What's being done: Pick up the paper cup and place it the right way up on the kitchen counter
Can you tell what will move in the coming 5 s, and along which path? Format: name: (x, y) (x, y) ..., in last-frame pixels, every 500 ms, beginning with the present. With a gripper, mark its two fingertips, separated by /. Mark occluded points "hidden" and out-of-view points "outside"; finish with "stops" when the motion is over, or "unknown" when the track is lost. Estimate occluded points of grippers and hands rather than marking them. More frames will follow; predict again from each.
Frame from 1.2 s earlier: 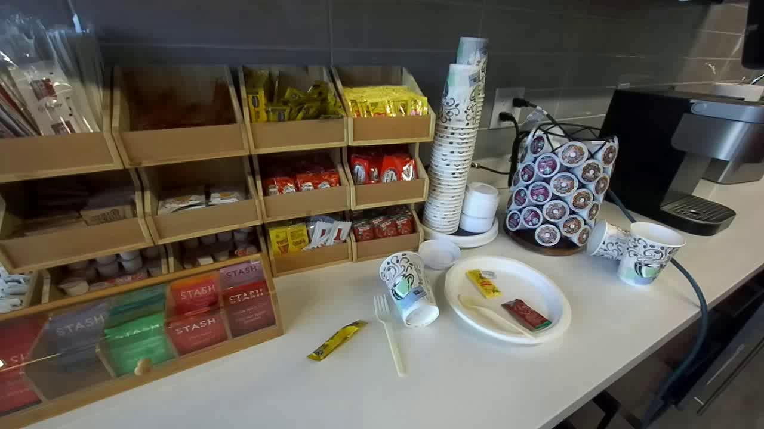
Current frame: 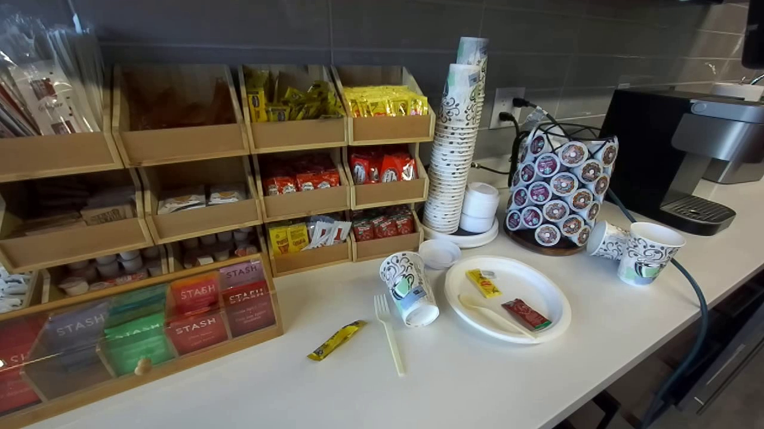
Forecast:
patterned paper cup: (408, 287) (408, 287) (408, 287) (408, 287) (408, 287) (408, 287) (408, 287) (408, 287) (408, 287) (407, 296) (405, 307)
gripper: outside (713, 187)/(686, 221) (619, 203)/(573, 228) (588, 227)/(545, 250) (547, 225)/(497, 233) (493, 221)/(447, 215) (483, 226)/(437, 220) (465, 238)/(420, 230) (448, 256)/(405, 246) (444, 279)/(410, 274) (426, 279)/(420, 278)

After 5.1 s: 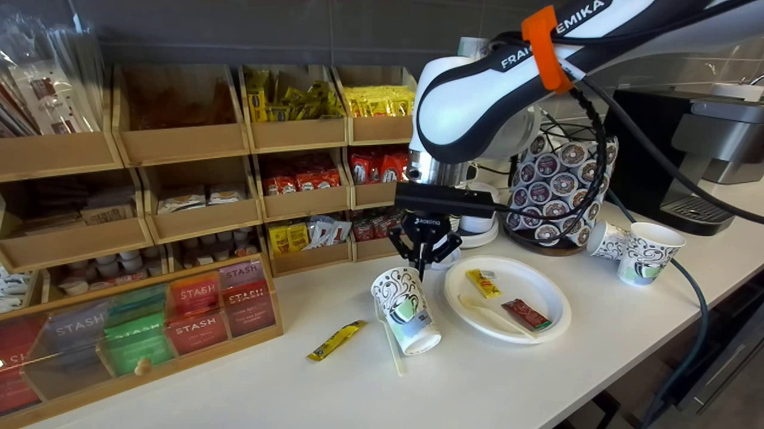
patterned paper cup: (405, 310) (387, 294) (370, 279) (375, 268) (381, 258) (386, 248) (397, 250) (407, 253) (411, 262) (414, 270) (417, 275)
gripper: (421, 278)/(419, 278) (414, 265)/(412, 265) (389, 238)/(387, 238) (406, 197)/(404, 196) (406, 178)/(405, 177) (403, 210)/(402, 209) (419, 196)/(417, 195) (422, 217)/(421, 216) (425, 230)/(424, 230) (428, 243)/(408, 241) (504, 222)/(464, 218)

